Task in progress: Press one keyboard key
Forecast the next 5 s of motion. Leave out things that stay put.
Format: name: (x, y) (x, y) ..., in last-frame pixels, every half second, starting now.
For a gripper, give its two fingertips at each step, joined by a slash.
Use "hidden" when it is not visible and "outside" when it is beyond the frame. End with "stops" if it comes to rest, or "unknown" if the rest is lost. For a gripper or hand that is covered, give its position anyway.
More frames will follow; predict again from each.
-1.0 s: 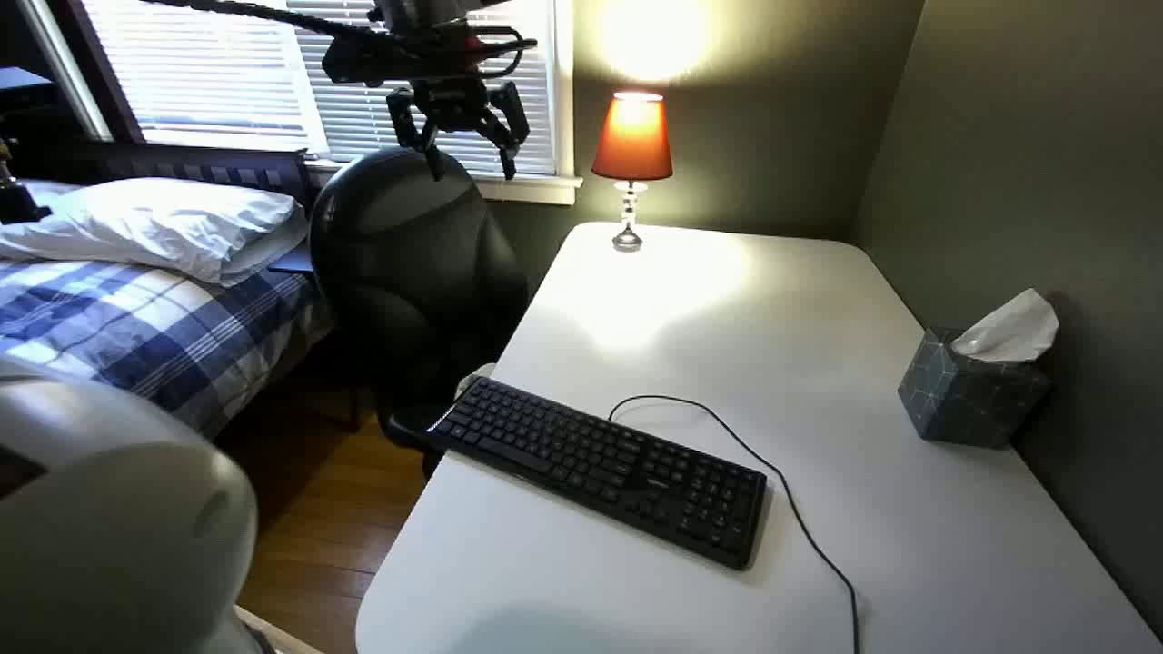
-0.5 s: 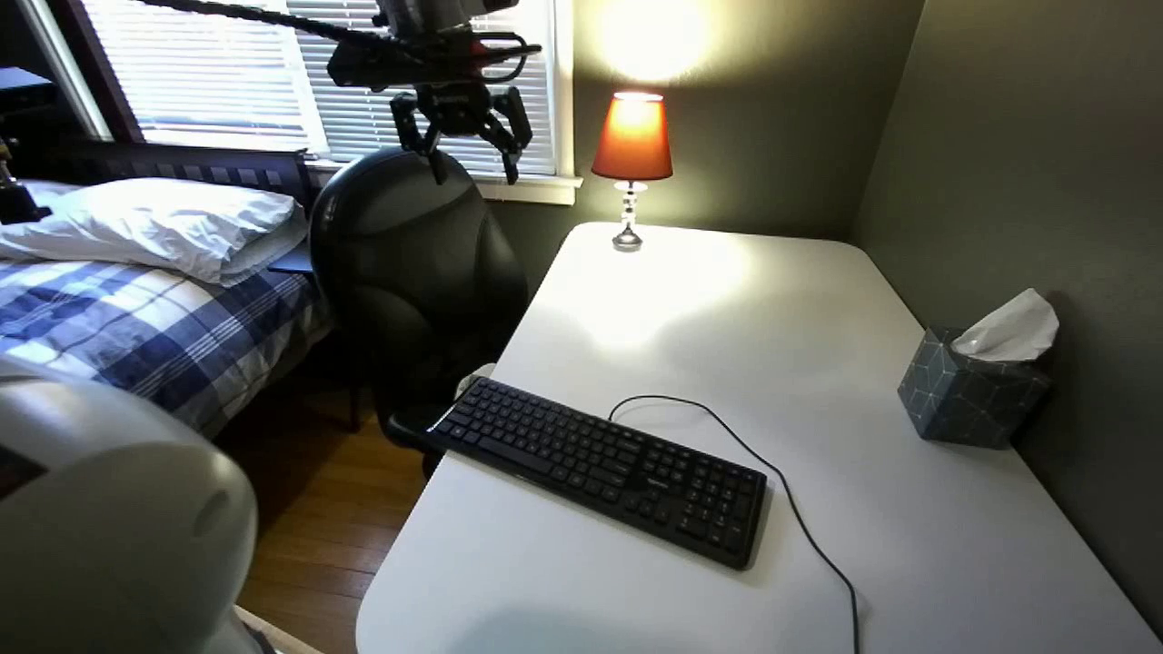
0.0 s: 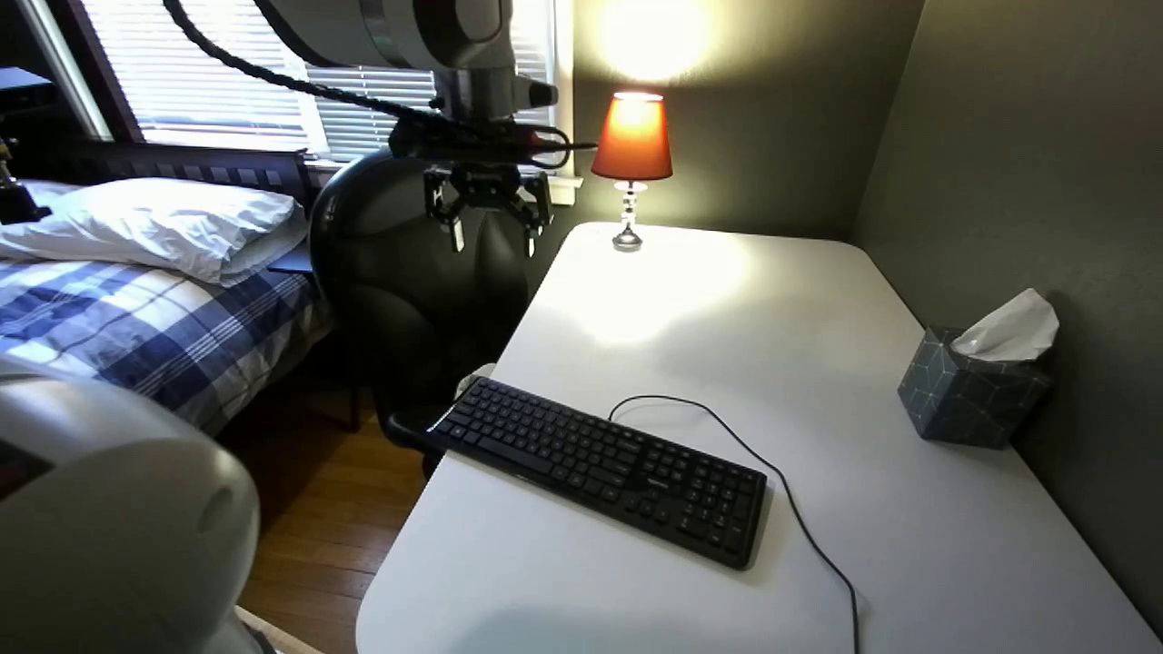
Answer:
gripper: (528, 256)/(463, 252) (523, 324)/(461, 313) (520, 344)/(462, 329) (520, 350)/(463, 334) (510, 361)/(483, 352) (503, 371)/(502, 371) (505, 382)/(504, 382) (506, 387)/(505, 387) stops

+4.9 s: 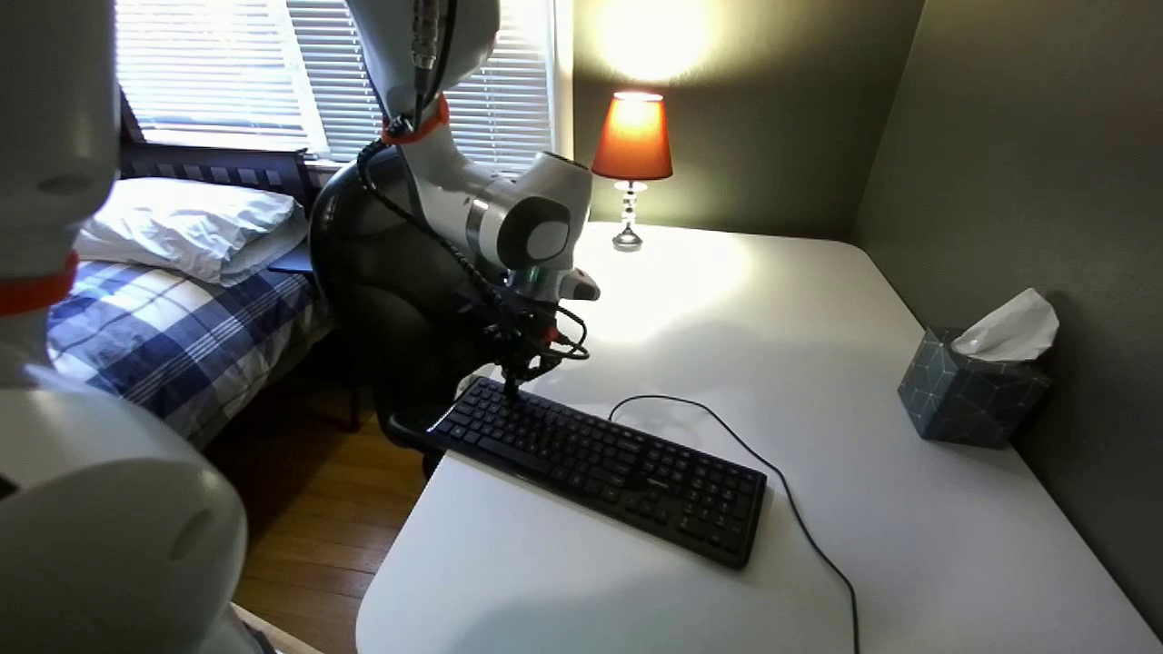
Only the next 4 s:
gripper: (510, 394)/(510, 394) (511, 394)/(510, 394) (511, 394)/(510, 394) (511, 394)/(510, 394) (511, 386)/(510, 386) (522, 378)/(505, 368) (535, 373)/(492, 350) (537, 361)/(491, 338) (538, 353)/(491, 330)

